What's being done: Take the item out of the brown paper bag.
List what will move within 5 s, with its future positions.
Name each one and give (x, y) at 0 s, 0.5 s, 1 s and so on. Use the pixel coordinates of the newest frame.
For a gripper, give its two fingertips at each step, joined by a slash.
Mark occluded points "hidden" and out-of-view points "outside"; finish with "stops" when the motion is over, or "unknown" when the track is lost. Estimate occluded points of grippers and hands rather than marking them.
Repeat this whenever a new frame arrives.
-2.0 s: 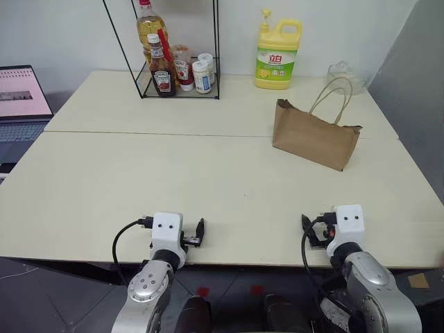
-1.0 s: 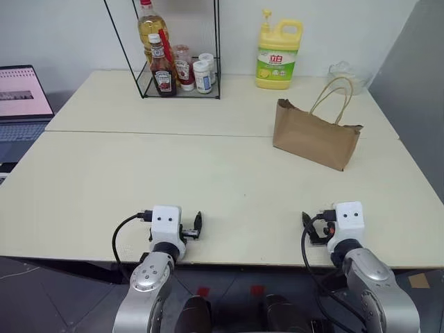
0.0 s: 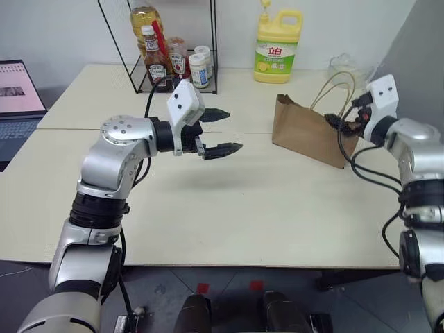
brown paper bag: (315, 134) (315, 134) (313, 126) (290, 118) (248, 115) (210, 111) (174, 125) (195, 136) (212, 145) (218, 147) (223, 149)
left gripper: (230, 114)/(243, 145) (232, 113)/(244, 144) (229, 115)/(242, 145) (207, 125)/(225, 150) (175, 136)/(201, 155) (169, 144)/(196, 162) (167, 146)/(197, 162) (175, 144)/(202, 161) (182, 141)/(207, 160) stops
right gripper: (324, 115)/(352, 101) (330, 97)/(345, 89) (329, 99)/(339, 93) (298, 81)/(304, 77) (243, 64)/(248, 60) (190, 53)/(196, 49) (163, 69)/(169, 66) (193, 100)/(197, 97) (217, 125)/(221, 122) (219, 114)/(222, 111) (220, 103)/(223, 100)

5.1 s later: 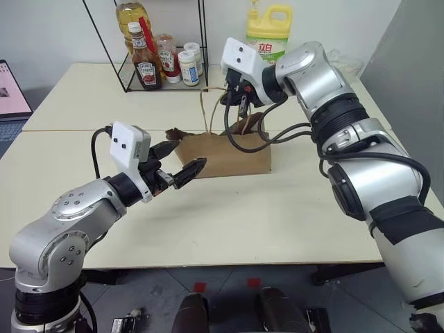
brown paper bag: (224, 150) (225, 150) (224, 150) (227, 154) (229, 156) (234, 156) (234, 157) (233, 173) (234, 186) (234, 191) (234, 193)
left gripper: (180, 142)/(207, 159) (179, 141)/(206, 158) (183, 140)/(208, 158) (183, 141)/(209, 159) (178, 138)/(203, 158) (179, 102)/(202, 125) (198, 98)/(207, 127) (218, 143)/(220, 175) (220, 170)/(221, 203) (216, 178)/(210, 215) (222, 197)/(210, 234)
right gripper: (221, 101)/(223, 98) (227, 106)/(230, 102) (227, 104)/(229, 99) (221, 106)/(224, 101) (243, 122)/(251, 103) (257, 137)/(273, 111) (270, 160)/(292, 137) (287, 168)/(311, 147) (292, 179)/(314, 156) (288, 200)/(305, 171) (285, 222)/(297, 188)

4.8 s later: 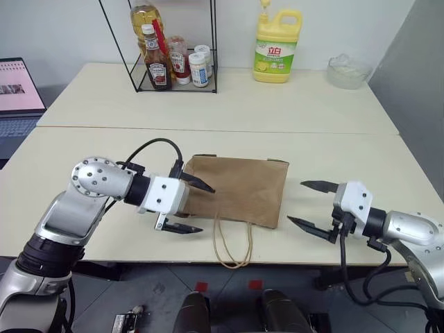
brown paper bag: (234, 193) (234, 193) (234, 193) (234, 193) (234, 193) (236, 193) (238, 184) (239, 177) stops
left gripper: (215, 192)/(203, 230) (233, 204)/(221, 241) (236, 205)/(223, 241) (235, 201)/(223, 239) (243, 200)/(236, 238) (248, 205)/(243, 221) (252, 184)/(249, 193) (255, 167)/(254, 171) (254, 166)/(253, 169) (249, 144)/(248, 148) (248, 123)/(248, 127)
right gripper: (287, 216)/(300, 183) (282, 231)/(293, 196) (284, 239)/(293, 203) (287, 243)/(296, 207) (287, 245)/(295, 209) (284, 246)/(293, 209) (268, 250)/(271, 213) (253, 255)/(251, 217) (238, 232)/(239, 219) (240, 234)/(242, 232) (243, 234)/(245, 232)

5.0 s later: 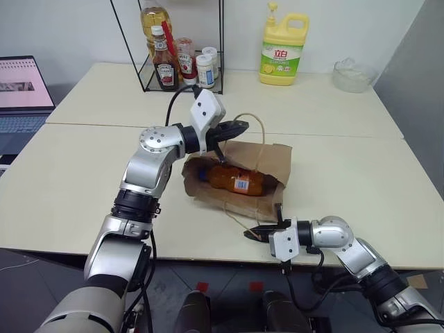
orange soda bottle: (237, 180) (235, 179) (236, 179) (236, 178) (236, 178) (235, 178) (236, 178) (238, 182) (231, 185) (257, 123) (319, 86)
left gripper: (248, 123)/(248, 127) (250, 123)/(249, 127) (250, 123)/(249, 126) (250, 122)/(249, 126) (251, 122)/(250, 126) (252, 122)/(252, 126) (254, 123)/(252, 127) (252, 122)/(250, 126) (242, 122)/(241, 125) (234, 124)/(233, 127) (232, 124)/(231, 127)
right gripper: (243, 234)/(245, 232) (264, 243)/(263, 202) (256, 200)/(256, 182) (242, 180)/(245, 175) (240, 181)/(246, 171) (238, 182)/(248, 166) (239, 192)/(245, 170) (238, 196)/(243, 172) (231, 202)/(240, 169) (252, 149)/(274, 115) (302, 104)/(331, 85)

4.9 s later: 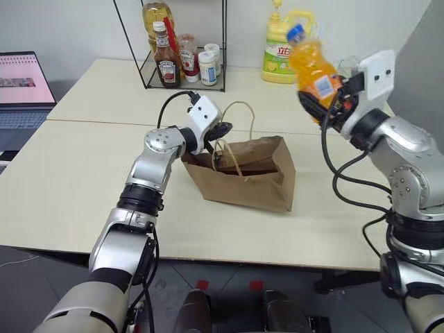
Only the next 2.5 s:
orange soda bottle: (317, 75) (329, 129) (336, 162) (339, 163) (343, 163) (343, 163)
left gripper: (232, 124)/(231, 128) (231, 123)/(230, 126) (229, 120)/(229, 124) (229, 117)/(229, 120) (217, 118)/(224, 125) (168, 142)/(192, 152)
right gripper: (298, 94)/(329, 75) (317, 144)/(341, 126) (328, 171)/(349, 155) (327, 153)/(353, 138) (324, 136)/(359, 123) (333, 152)/(369, 144)

